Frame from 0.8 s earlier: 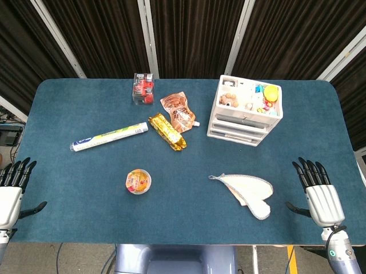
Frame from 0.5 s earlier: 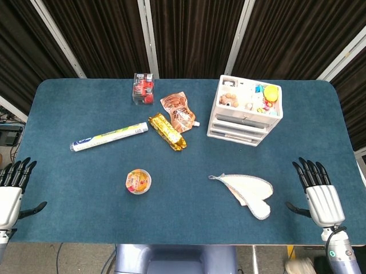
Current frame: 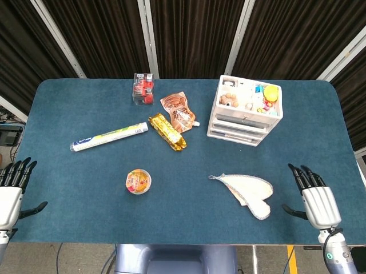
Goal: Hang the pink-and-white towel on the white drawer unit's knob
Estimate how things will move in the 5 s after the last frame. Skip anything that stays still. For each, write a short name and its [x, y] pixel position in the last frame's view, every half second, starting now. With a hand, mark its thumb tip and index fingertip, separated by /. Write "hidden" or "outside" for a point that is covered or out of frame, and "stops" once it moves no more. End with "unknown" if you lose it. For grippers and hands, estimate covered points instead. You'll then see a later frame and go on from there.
pink-and-white towel: [249, 191] [249, 191] [248, 191] [247, 191] [240, 184] [244, 166] [258, 149] [263, 149] [263, 150] stops
right robot hand: [282, 205]/[288, 164] [255, 215]/[253, 174] [248, 208]/[248, 179] [241, 202]/[243, 182] [237, 190]/[240, 173] [243, 170]/[249, 153] [256, 155]/[264, 139] [262, 154]/[269, 138] [263, 155]/[270, 140] [262, 156]/[269, 140] [260, 157]/[267, 141]

